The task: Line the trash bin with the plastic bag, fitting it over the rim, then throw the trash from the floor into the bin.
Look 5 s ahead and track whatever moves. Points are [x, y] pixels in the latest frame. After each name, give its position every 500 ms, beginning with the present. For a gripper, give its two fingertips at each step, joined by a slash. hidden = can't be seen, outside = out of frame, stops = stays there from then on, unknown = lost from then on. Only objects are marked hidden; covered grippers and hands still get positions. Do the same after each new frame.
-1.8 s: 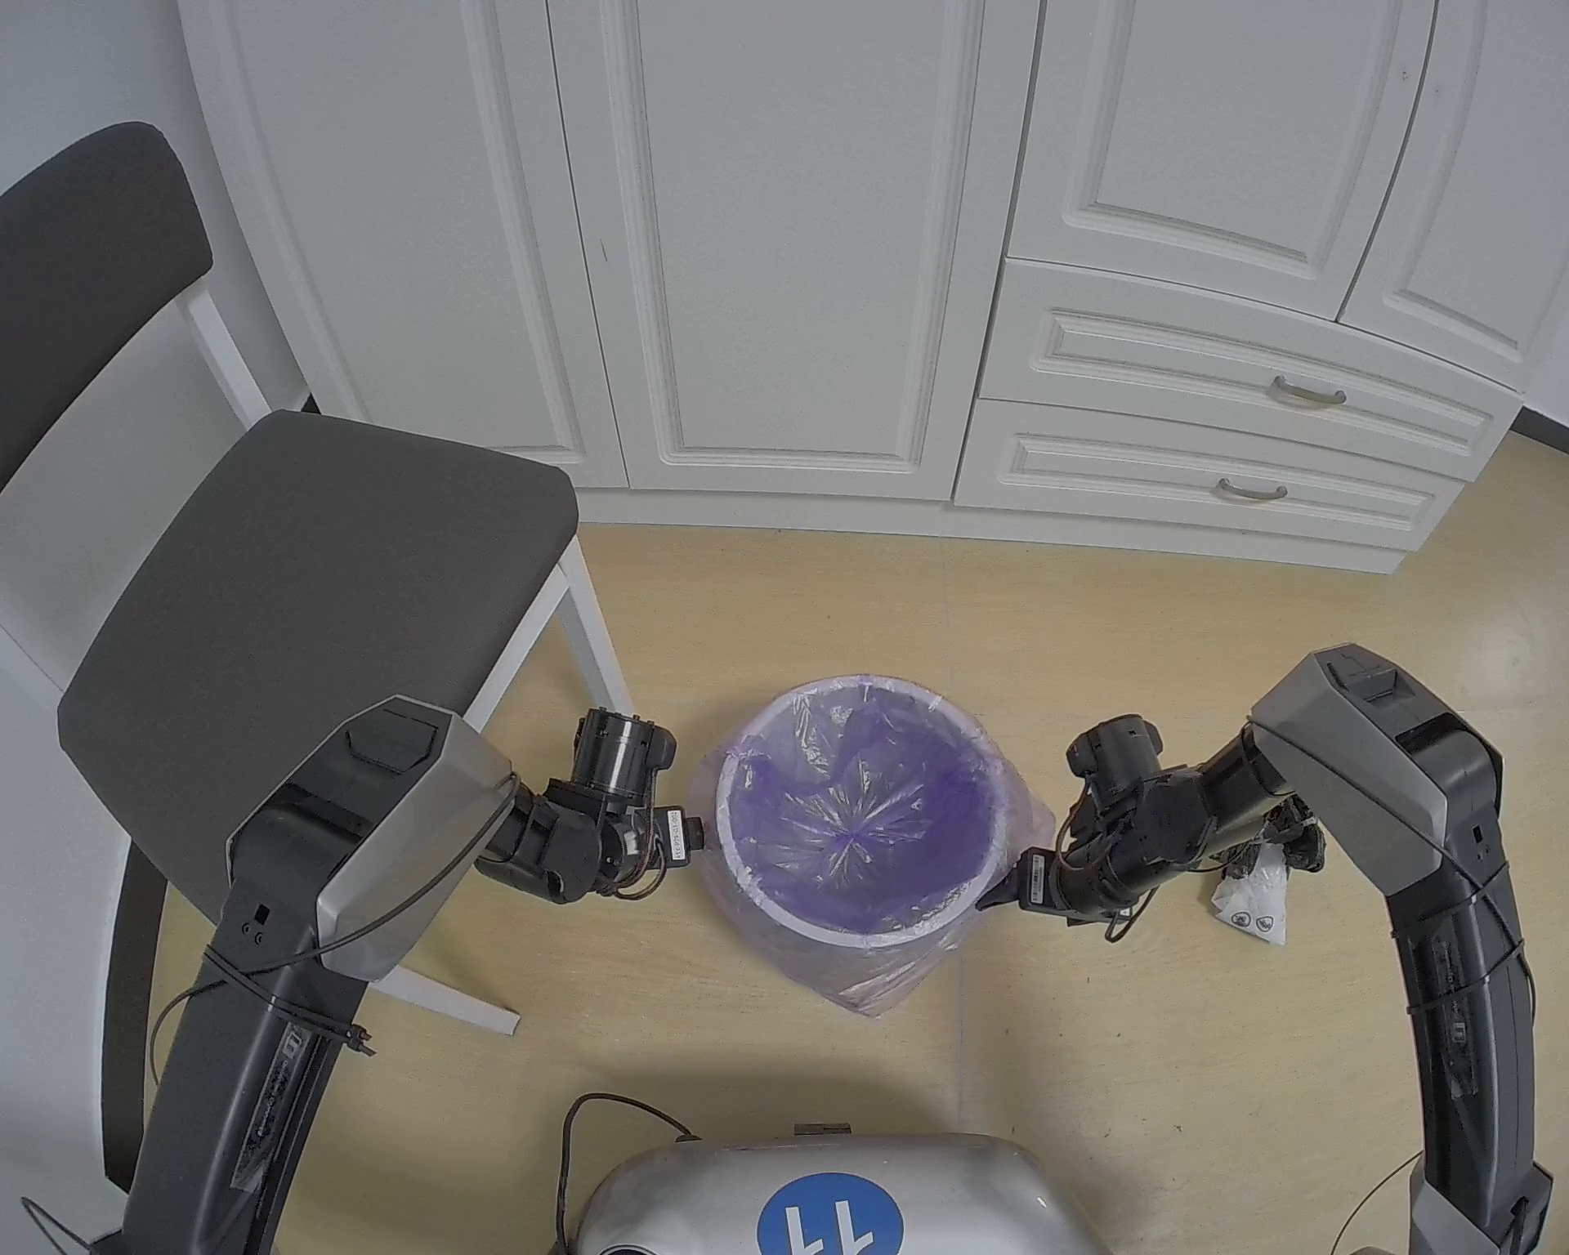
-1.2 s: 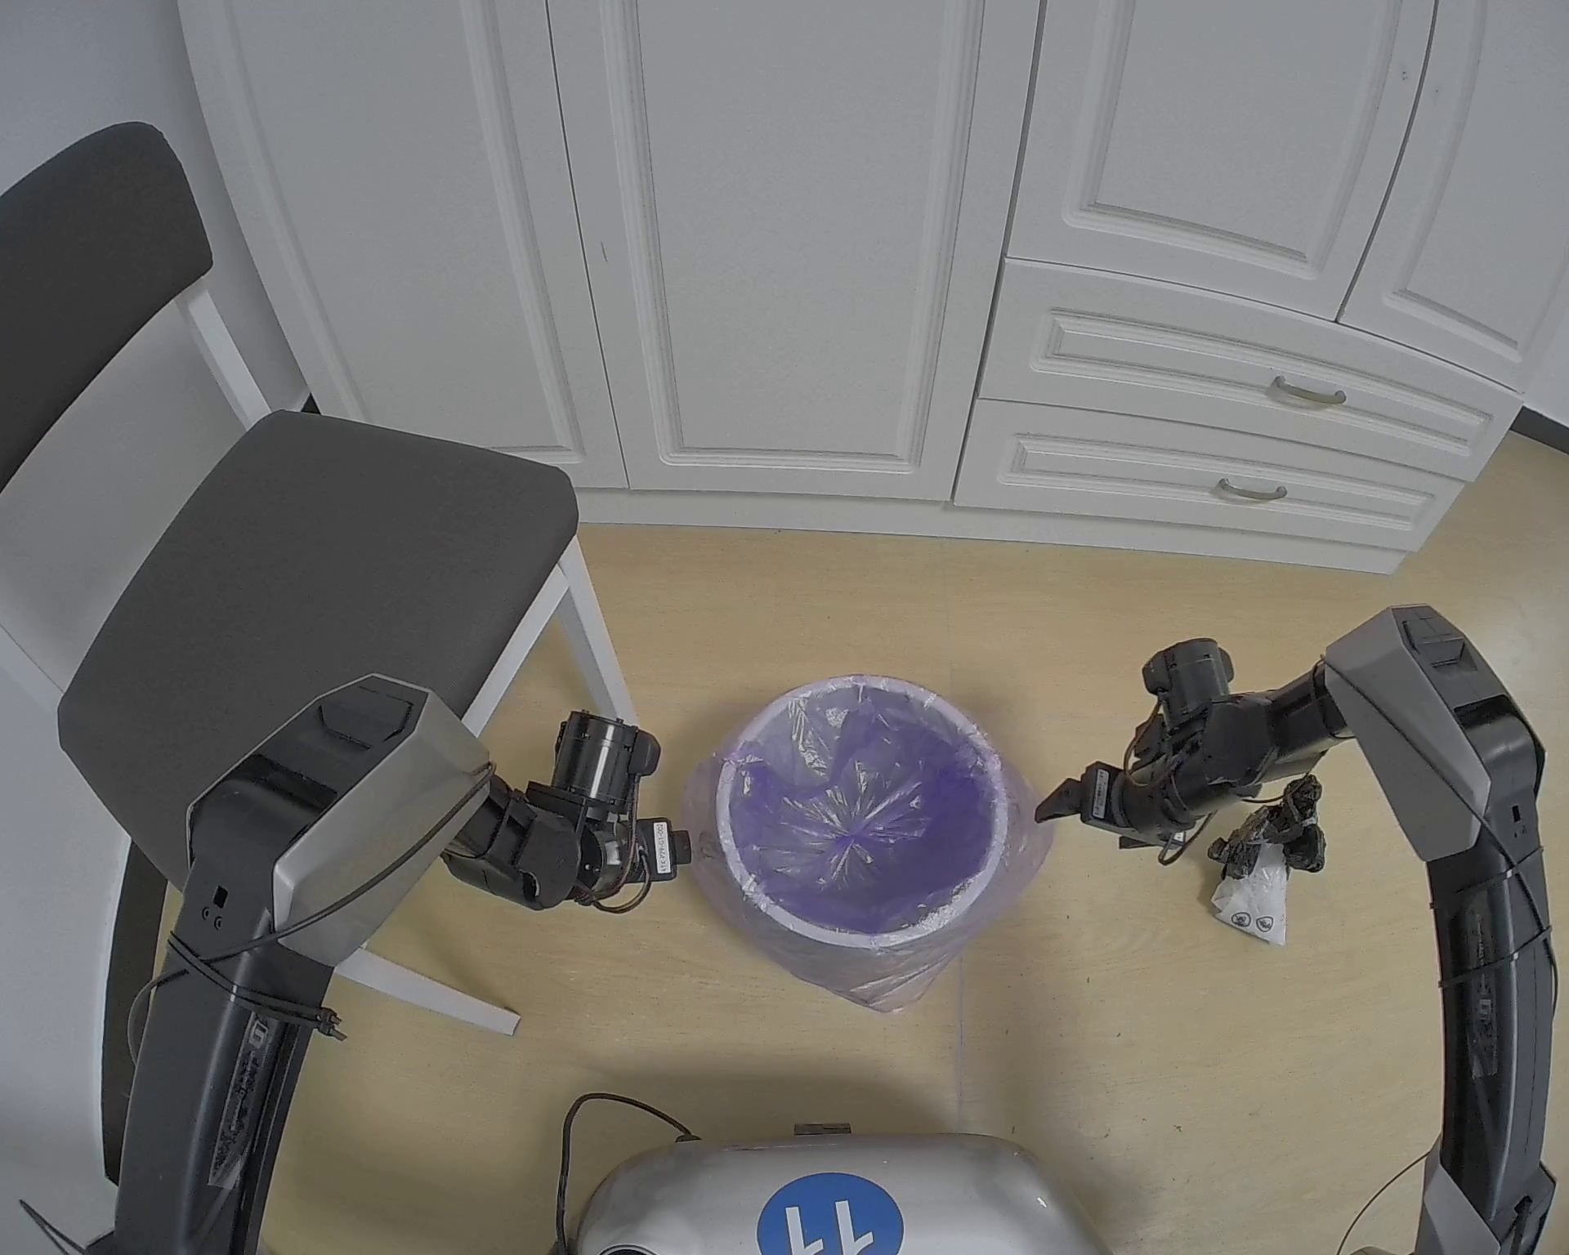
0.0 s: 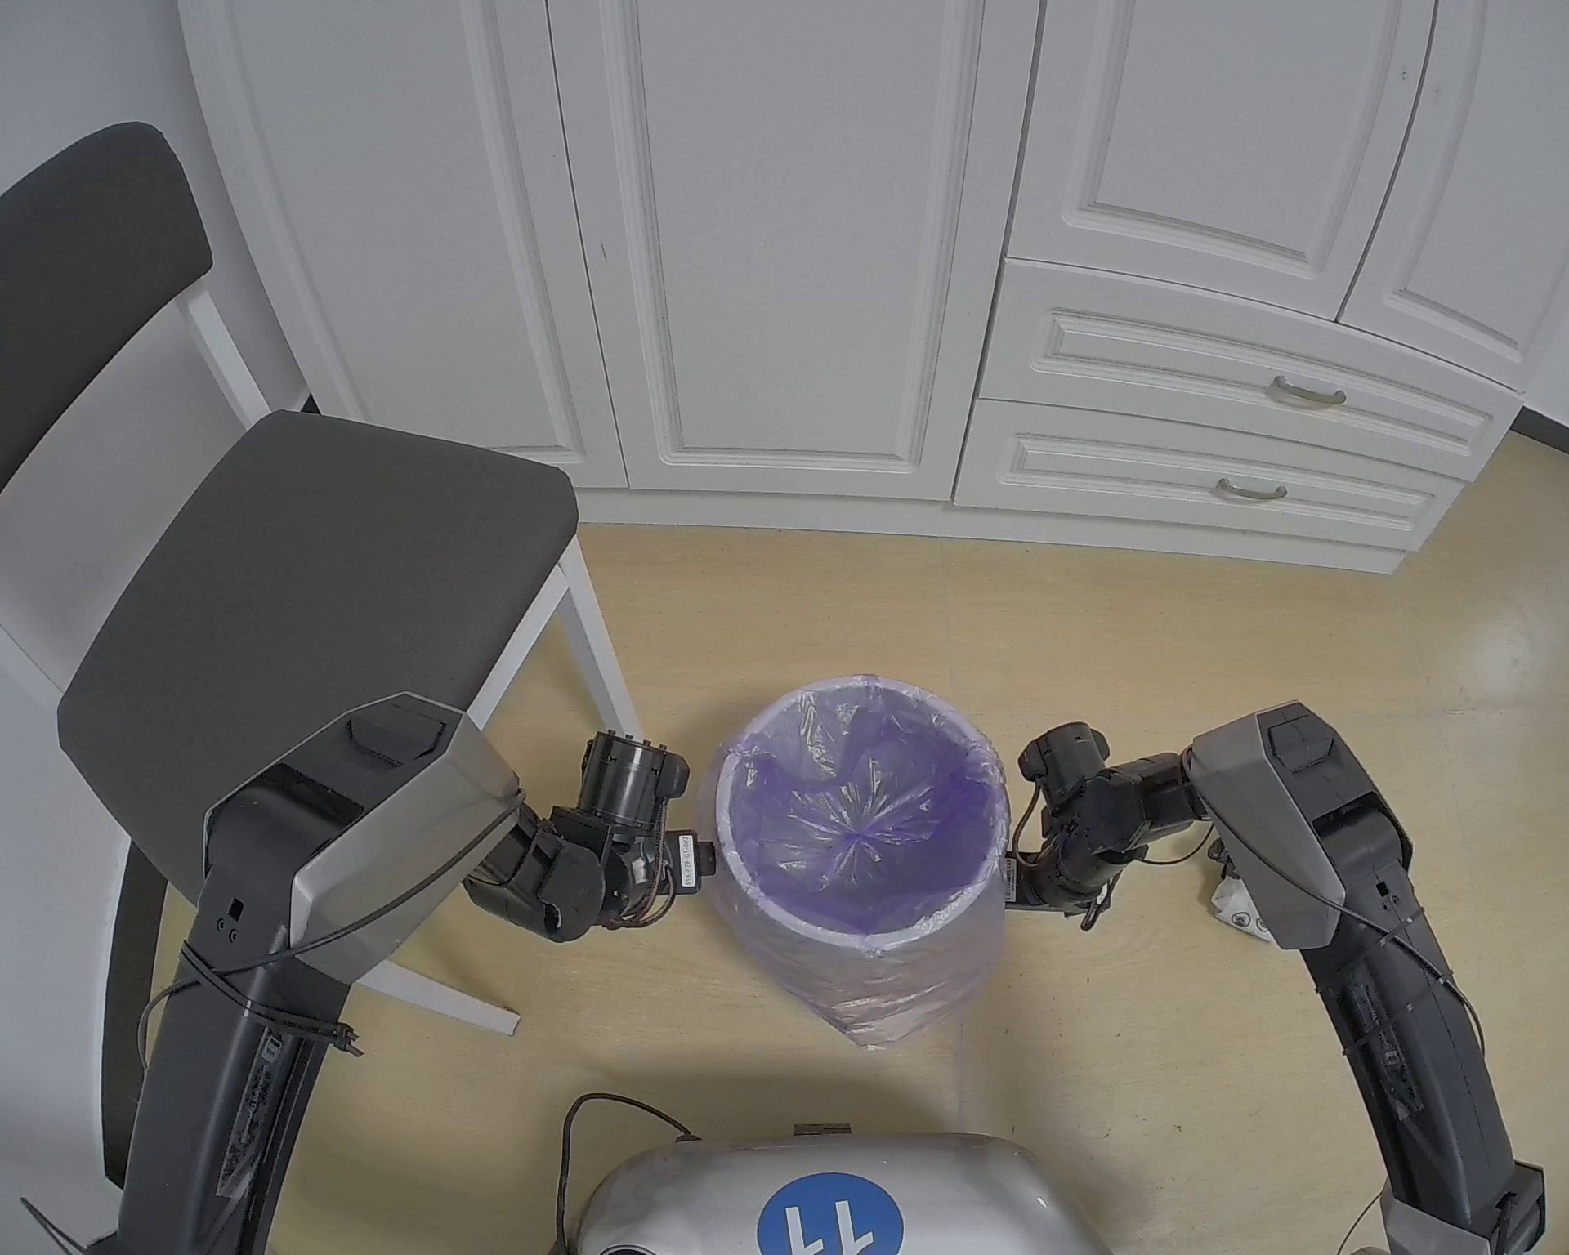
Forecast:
robot's left gripper: [601, 861]/[702, 858] [566, 846]/[676, 860] [548, 832]/[677, 862] [561, 821]/[704, 854] [575, 816]/[736, 849] [512, 735]/[675, 753] [461, 678]/[630, 705] [481, 708]/[649, 745] stops
robot's right gripper: [977, 907]/[1065, 911] [992, 845]/[1073, 864] [1023, 809]/[1093, 851] [1042, 866]/[1115, 897] [1076, 852]/[1145, 888] [1069, 826]/[1136, 865] [1058, 792]/[1120, 828] [1060, 799]/[1111, 833] [1039, 800]/[1099, 837] [1167, 693]/[1268, 704] [1316, 641]/[1428, 617]

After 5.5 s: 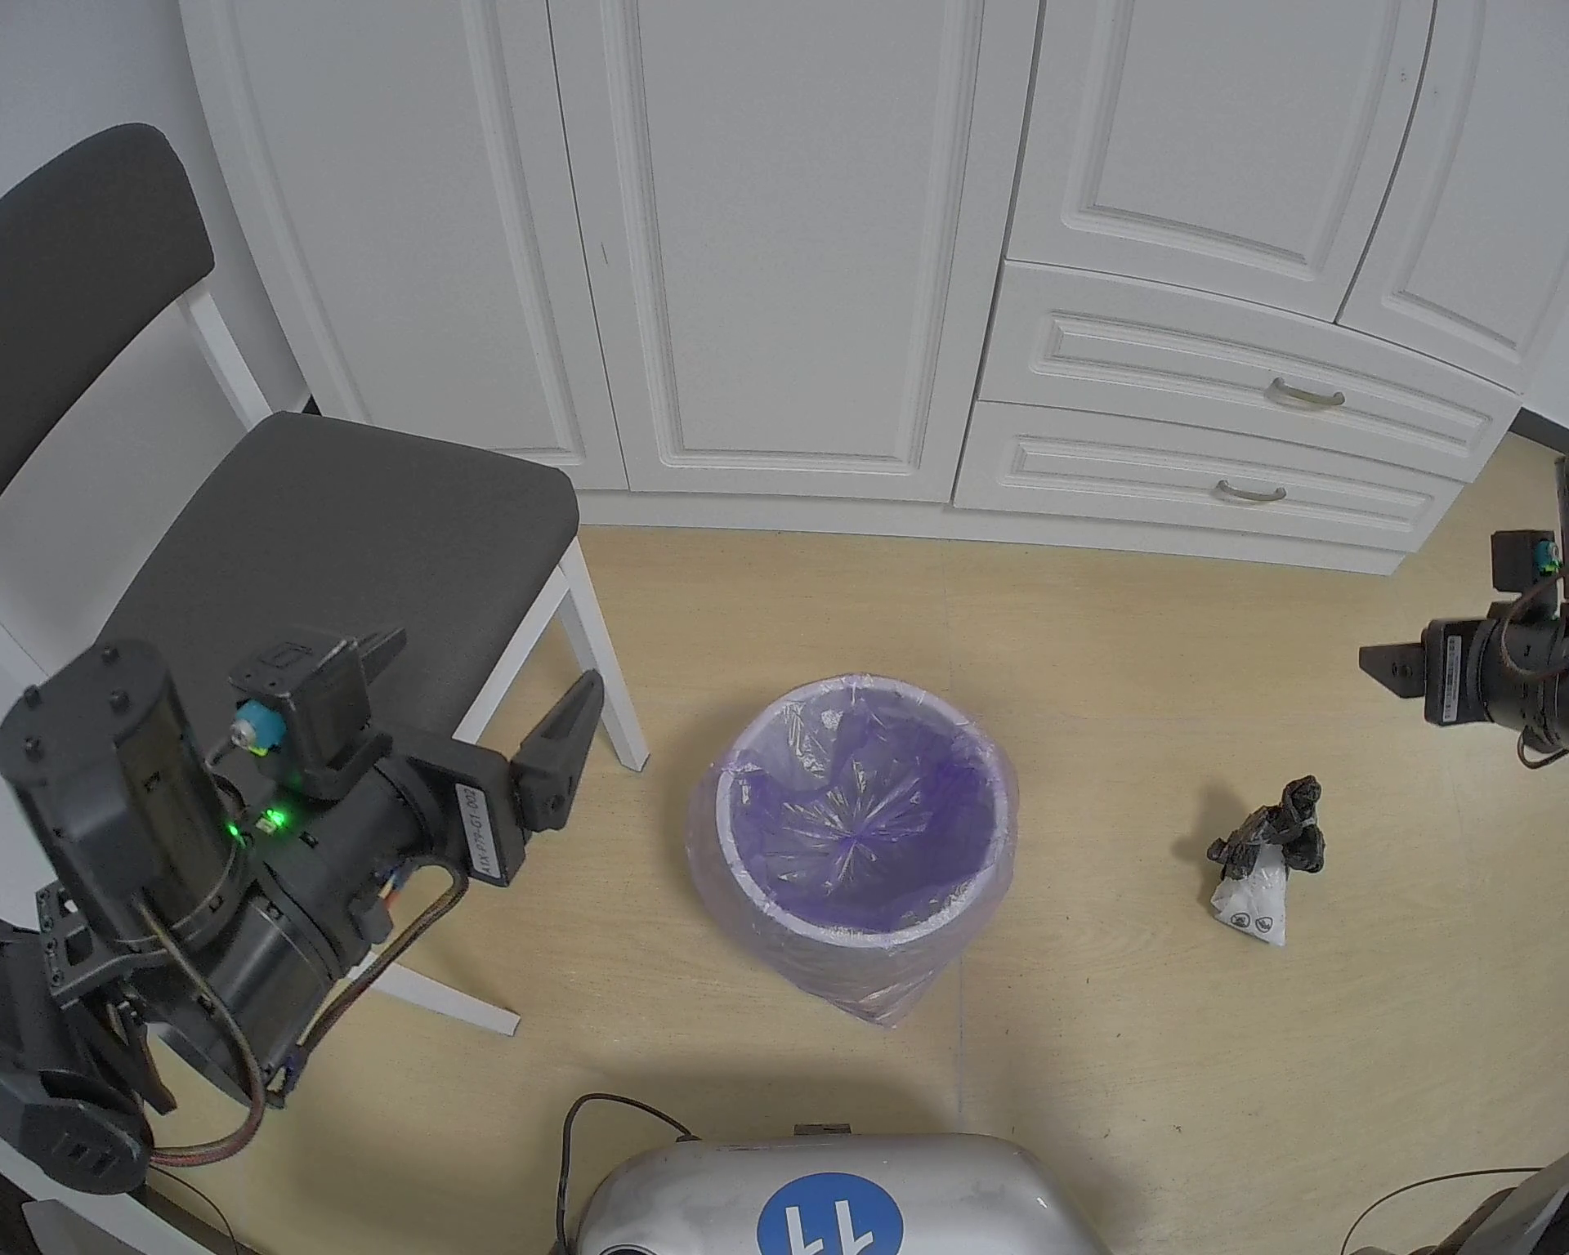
crumpled black and white plastic trash: [1265, 863] [1265, 863] [1265, 863] [1262, 862] [1258, 861] [1255, 860] [1277, 821] [1297, 752] [1336, 664] [1351, 586] [1345, 563]
robot's left gripper: [407, 647]/[593, 694] [320, 583]/[505, 617] [289, 568]/[471, 599] [296, 576]/[477, 609] [310, 587]/[492, 624] [317, 591]/[499, 629] [315, 590]/[497, 627] [301, 577]/[484, 613] [296, 573]/[478, 608] [283, 563]/[465, 596] [277, 558]/[459, 592]
robot's right gripper: [1369, 655]/[1473, 646] [1323, 684]/[1415, 695] [1270, 776]/[1352, 792] [1279, 829]/[1349, 851] [1237, 855]/[1301, 884] [1254, 887]/[1262, 891] [1275, 853]/[1278, 855] [1299, 785]/[1302, 787] [1340, 709]/[1344, 711] [1358, 648]/[1362, 650] [1358, 630]/[1362, 631]

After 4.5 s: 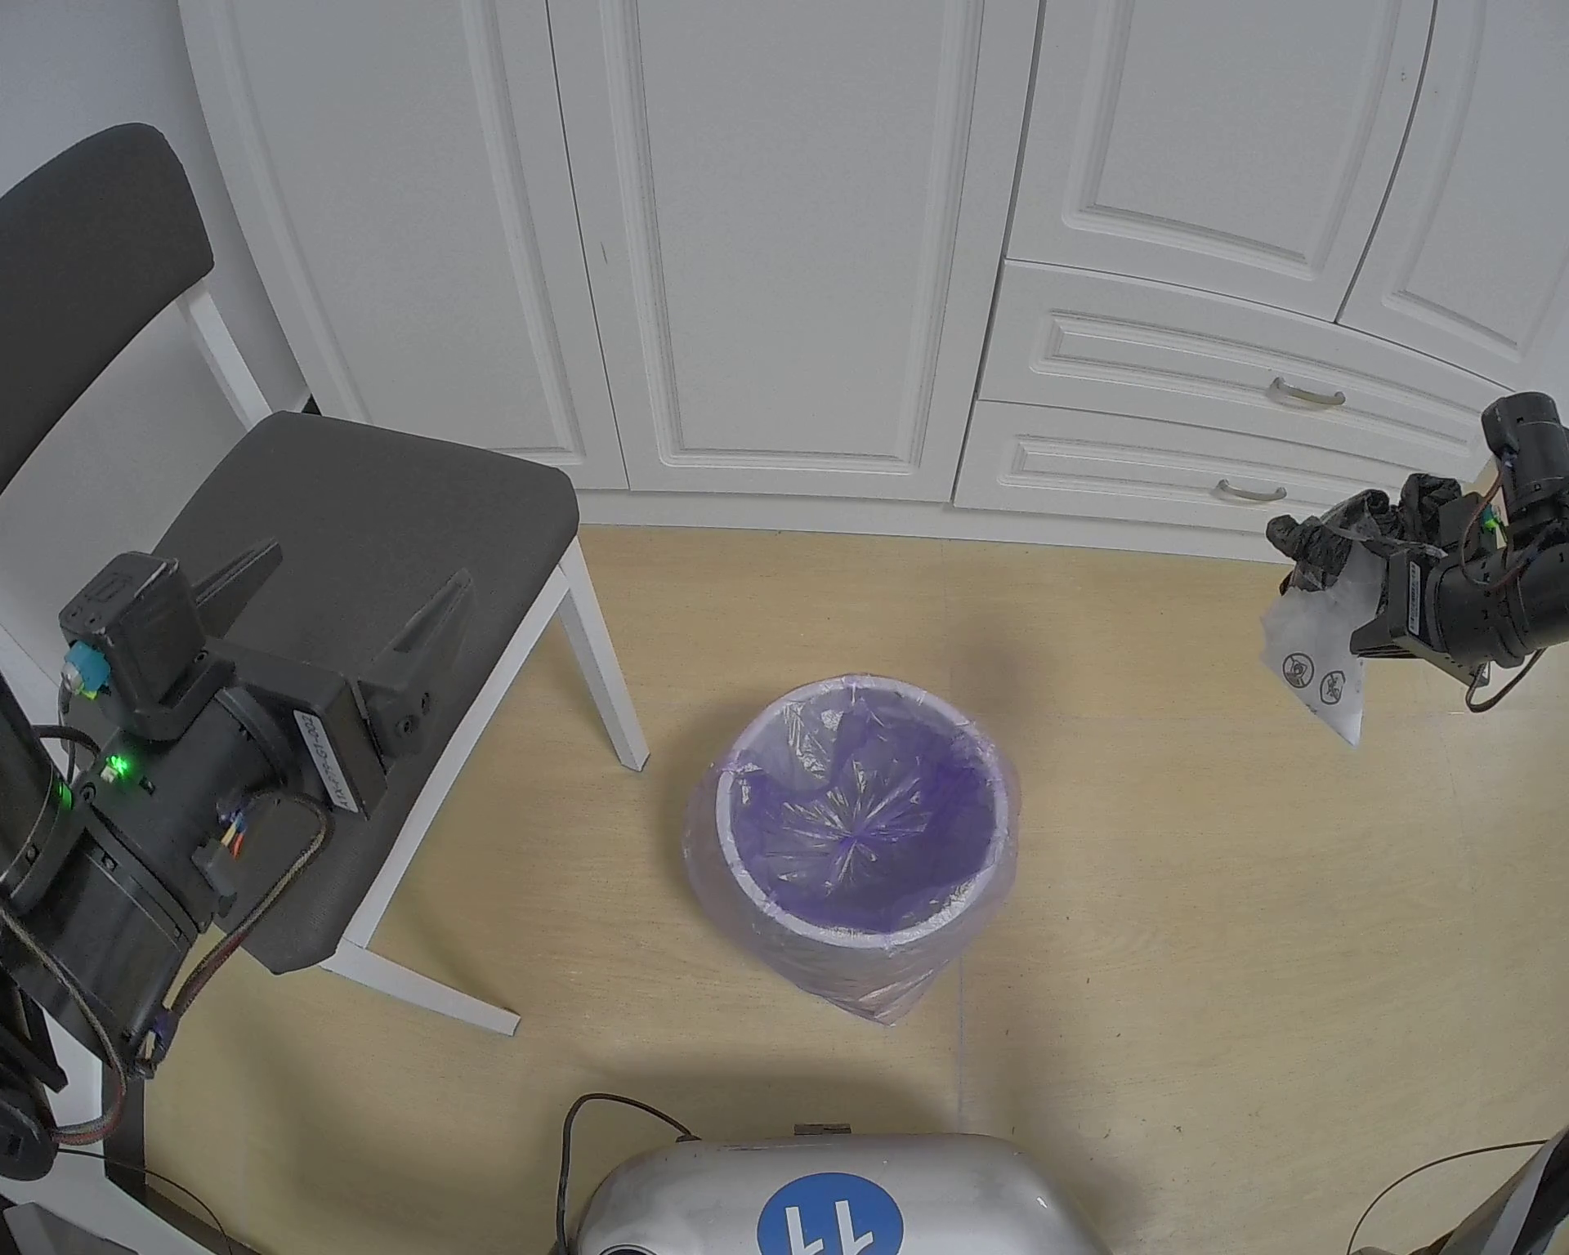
round trash bin: [860, 826] [860, 826] [860, 826] [860, 826] [860, 826] [860, 826] [860, 826] [860, 826] [861, 829] [873, 844] [910, 848]
purple plastic bag: [853, 841] [853, 841] [853, 841] [853, 841] [853, 841] [853, 841] [853, 841] [853, 841] [854, 844] [865, 859] [897, 865]
crumpled black and white plastic trash: [1351, 586] [1345, 563] [1343, 526] [1261, 534] [1141, 590] [1032, 654] [946, 696] [912, 747] [882, 818] [887, 876] [919, 880]
robot's left gripper: [283, 563]/[465, 596] [277, 558]/[459, 592] [260, 547]/[441, 577] [253, 542]/[432, 569] [227, 529]/[400, 547] [210, 517]/[380, 529] [190, 500]/[353, 506] [177, 496]/[335, 500] [187, 505]/[346, 513] [198, 513]/[359, 524] [198, 511]/[360, 522]
robot's right gripper: [1358, 648]/[1362, 650] [1358, 630]/[1362, 631] [1349, 637]/[1354, 637] [1252, 621]/[1259, 620] [1122, 704]/[1131, 702] [1009, 748]/[1017, 748] [909, 762]/[916, 764] [886, 788]/[892, 791] [862, 852]/[867, 855] [856, 890]/[862, 893] [822, 885]/[878, 913]

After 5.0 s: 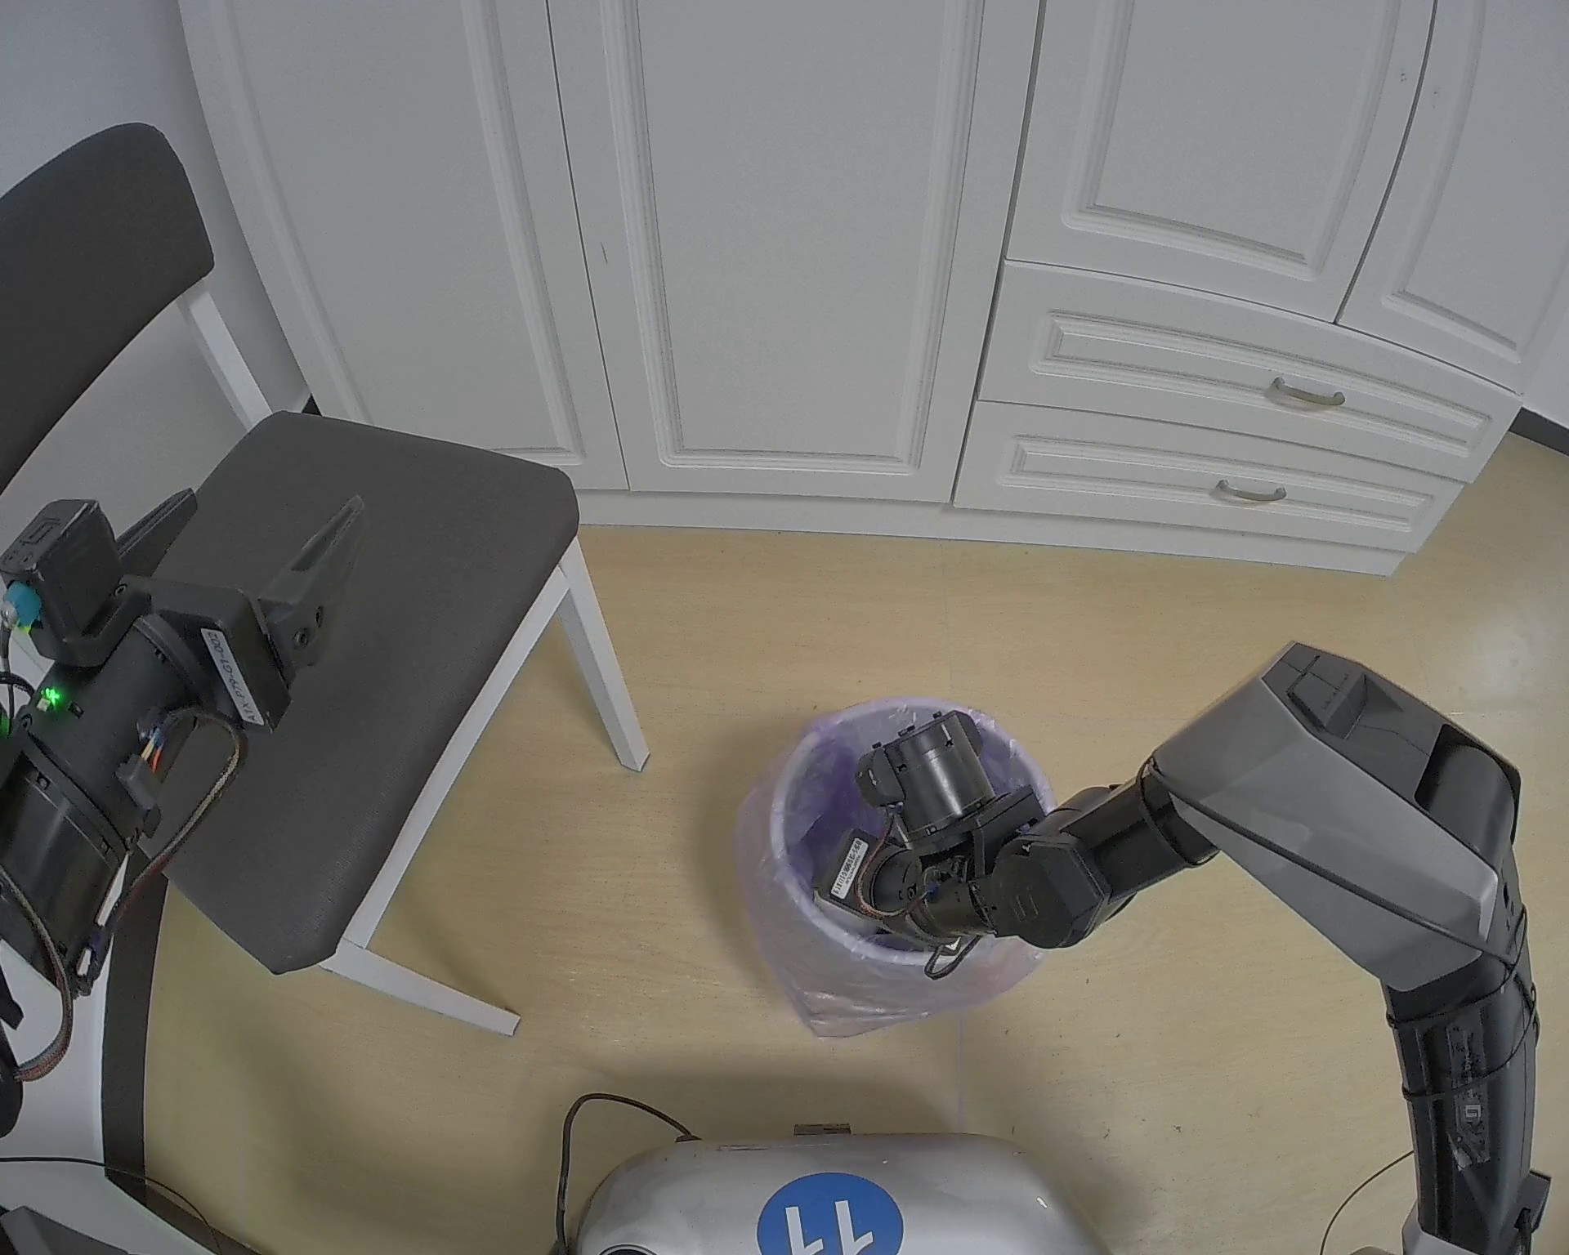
robot's left gripper: [198, 511]/[360, 522] [199, 512]/[360, 523] [201, 514]/[362, 525] [156, 545]/[309, 555] [22, 586]/[148, 579] outside outside outside/[56, 1022] [5, 1029]/[116, 1064] outside/[92, 1049] [2, 1044]/[84, 1042]
robot's right gripper: [822, 885]/[878, 913] [798, 871]/[900, 922] [812, 821]/[922, 870] [1000, 688]/[1116, 702] [1398, 598]/[1469, 606] [1559, 749]/outside outside [1551, 980]/outside [1488, 1039]/[1562, 998] [1499, 1028]/outside [1489, 1037]/[1564, 1001]

